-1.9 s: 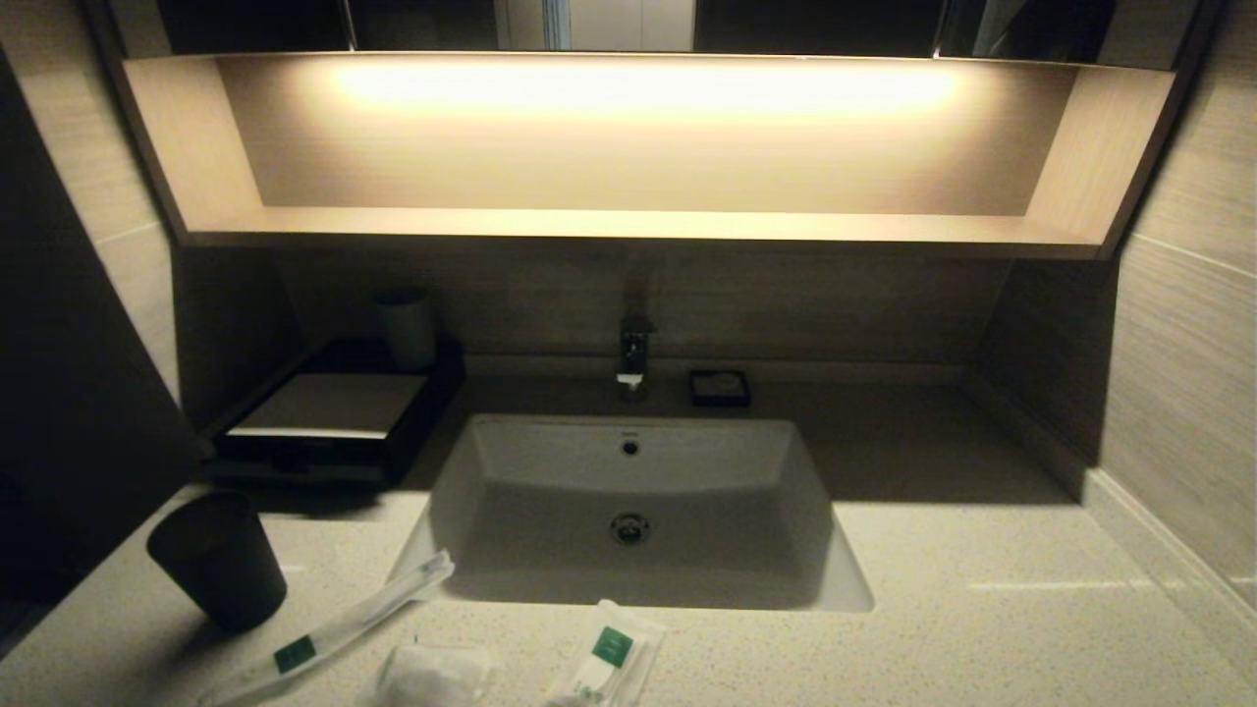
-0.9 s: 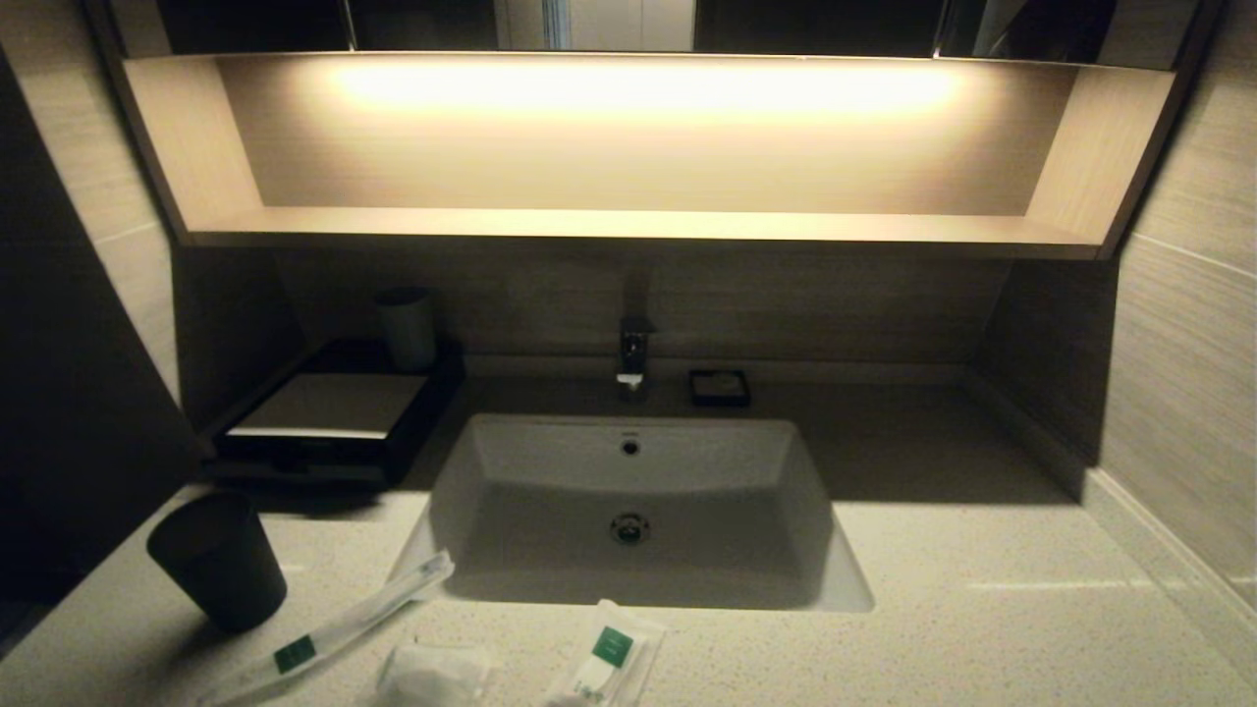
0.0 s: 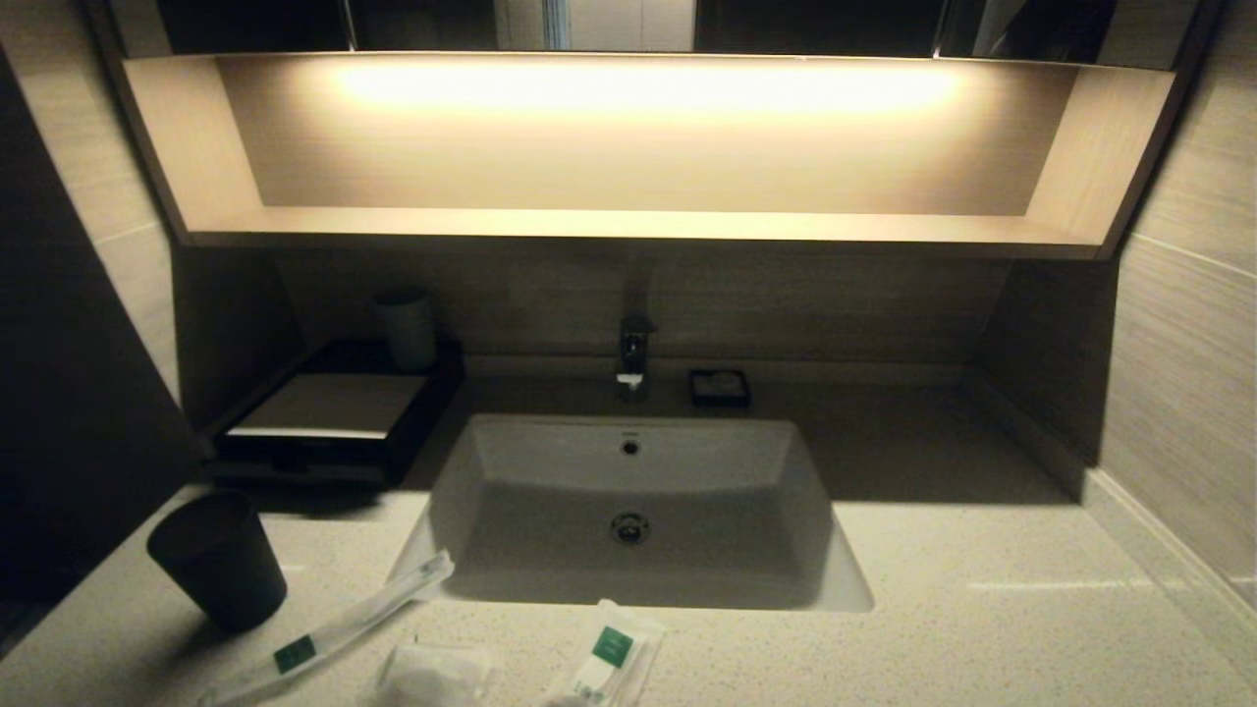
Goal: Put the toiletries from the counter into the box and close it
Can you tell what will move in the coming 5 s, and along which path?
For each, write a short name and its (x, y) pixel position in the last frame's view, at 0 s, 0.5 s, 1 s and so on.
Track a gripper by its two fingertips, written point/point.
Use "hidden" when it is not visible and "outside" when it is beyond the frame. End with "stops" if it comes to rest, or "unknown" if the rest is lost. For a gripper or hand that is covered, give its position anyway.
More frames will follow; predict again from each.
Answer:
robot's left gripper: outside outside outside outside outside outside (10, 624)/(14, 623) (51, 665)/(55, 664) (68, 667)/(72, 666) outside/(78, 705) (83, 700)/(107, 695)

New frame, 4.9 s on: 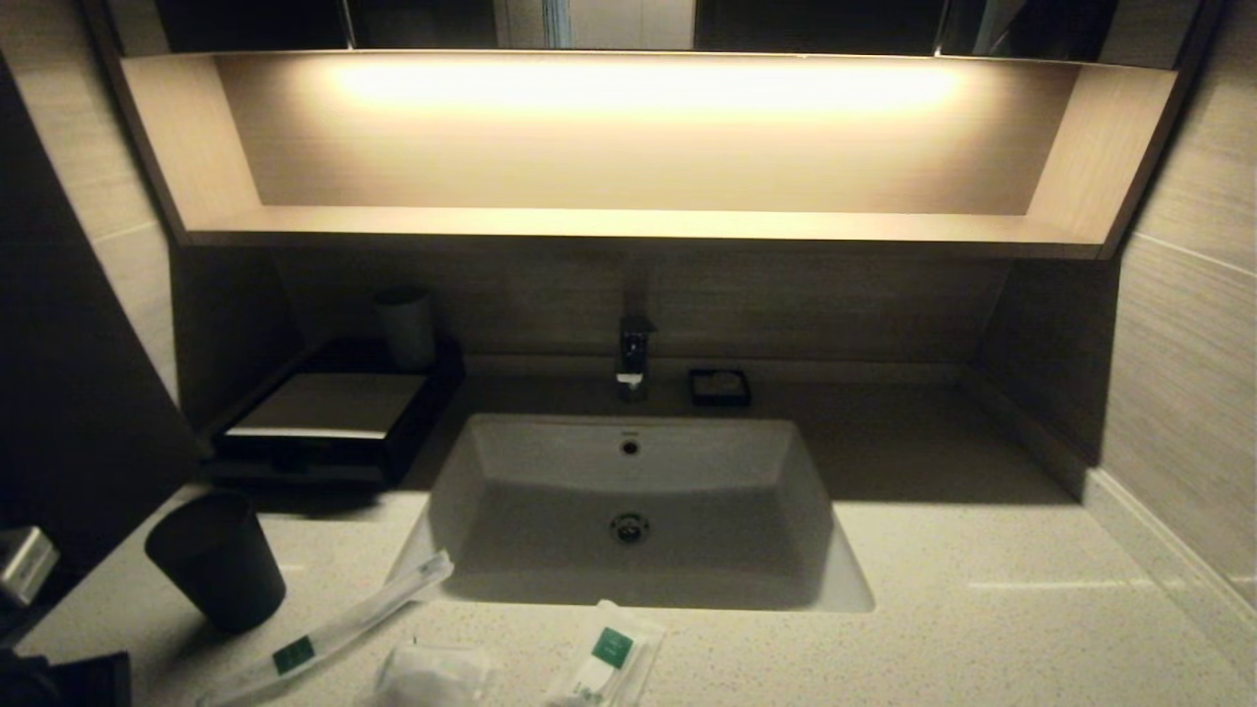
black cup: (216, 560) (216, 560) (216, 560) (216, 560) (216, 560) (216, 560) (216, 560) (216, 560) (216, 558) (217, 550) (204, 528)
robot's left gripper: (90, 695)/(100, 693) (60, 691)/(160, 670) (87, 664)/(214, 635) (114, 640)/(245, 611) (144, 623)/(271, 597) (161, 606)/(284, 581) (175, 602)/(293, 579) (177, 600)/(295, 577) (197, 591)/(276, 575) (202, 585)/(272, 571) (186, 566)/(258, 551)

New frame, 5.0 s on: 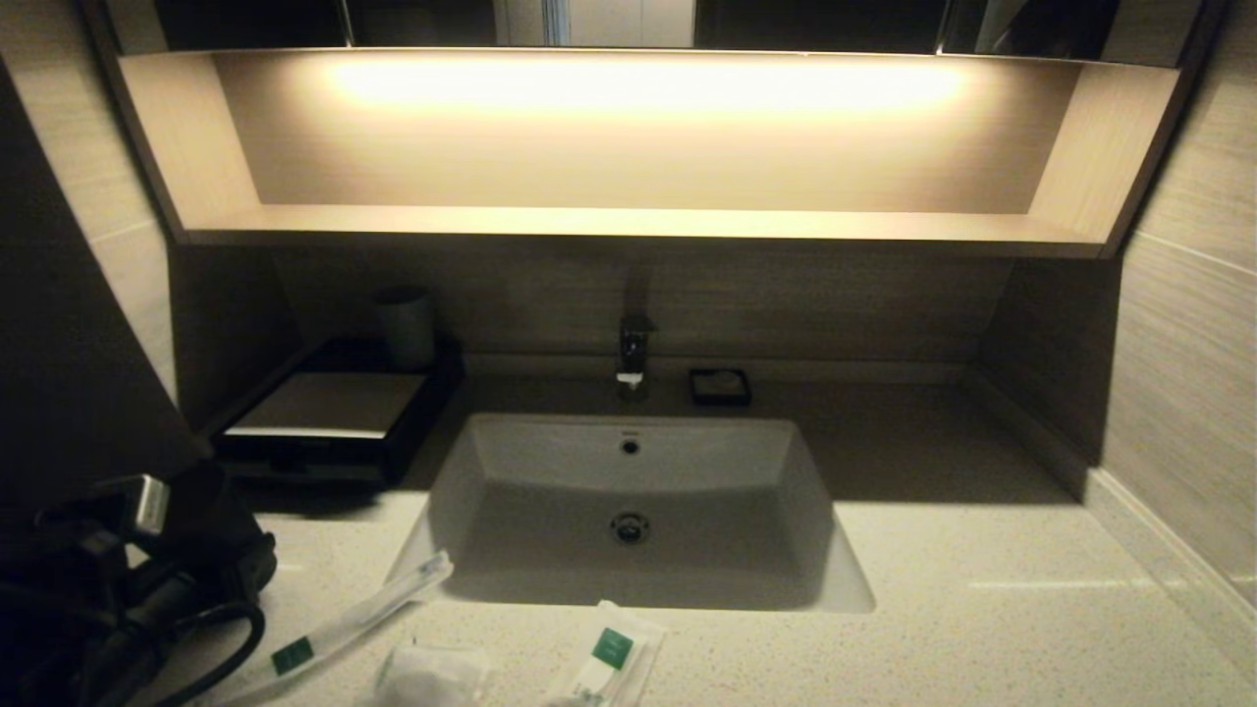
black cup: (204, 528) (185, 491) (178, 449) (192, 397) (206, 346) (222, 354) (237, 362) (250, 367) (260, 368) (265, 366) (269, 363)
robot's left gripper: (186, 566)/(258, 551) (155, 537)/(232, 522) (145, 472)/(223, 460) (139, 395)/(218, 386) (180, 381)/(254, 374) (219, 391)/(285, 386) (221, 395)/(285, 389) (227, 389)/(288, 383) (238, 394)/(298, 389) (244, 390)/(302, 385) (249, 387)/(305, 382)

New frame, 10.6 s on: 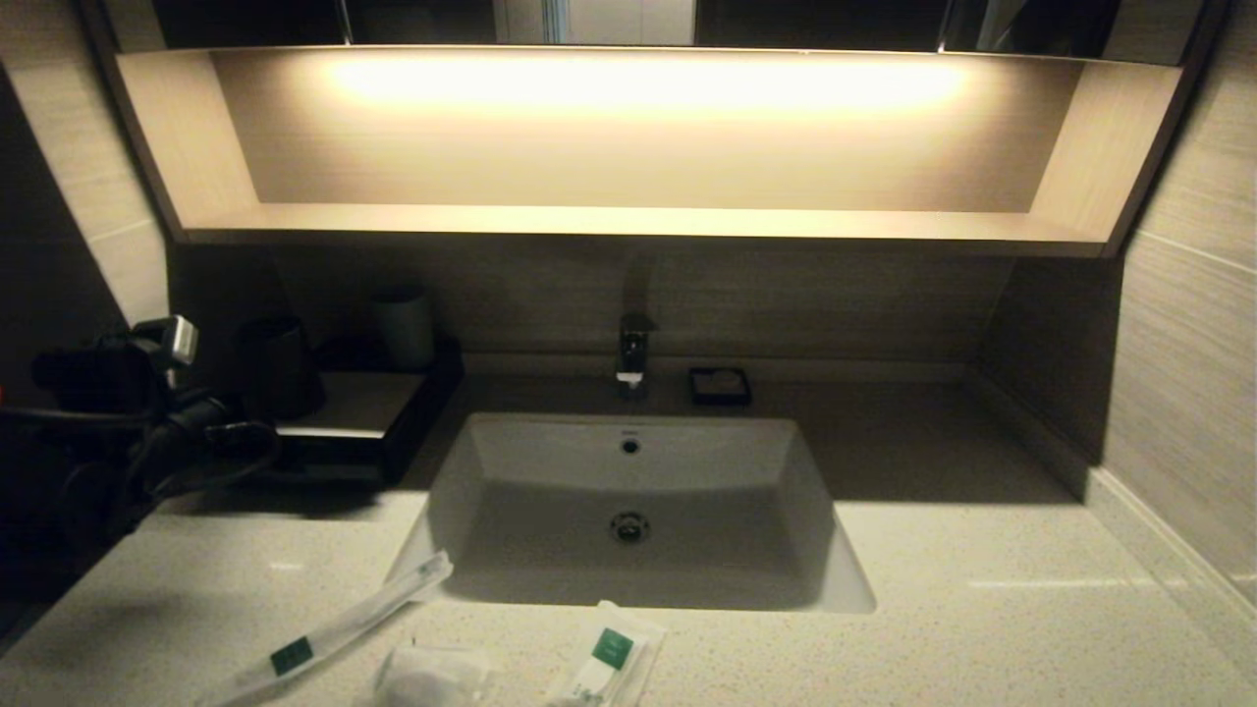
robot's left gripper: (245, 400)/(247, 400) (244, 409)/(247, 408) (252, 406)/(254, 406) (257, 400)/(259, 400) (260, 396)/(263, 395) (267, 388)/(269, 388) (273, 384)/(275, 384) (267, 376)/(269, 376) (256, 378)/(259, 377) (275, 385)/(278, 384) (271, 387)/(273, 387)

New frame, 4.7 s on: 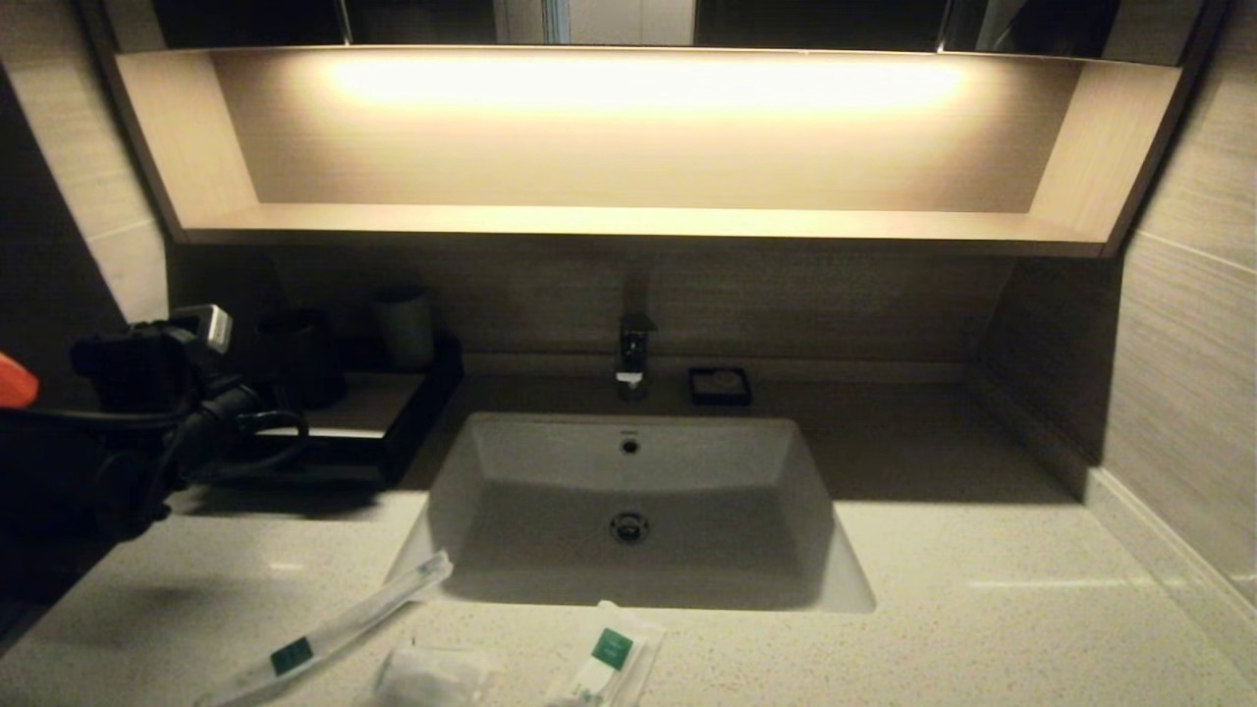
black cup: (302, 357) (302, 357) (302, 357) (311, 352) (321, 347) (329, 343) (333, 342) (336, 342) (340, 341) (344, 340) (352, 336)
robot's left gripper: (274, 386)/(277, 386) (270, 384)/(273, 384) (279, 386)/(282, 386) (284, 379)/(286, 378) (293, 378)/(295, 378) (299, 374)/(301, 374) (300, 365)/(302, 365) (300, 362)/(302, 362) (297, 369)/(299, 368) (326, 360)/(328, 360) (325, 363)/(328, 363)

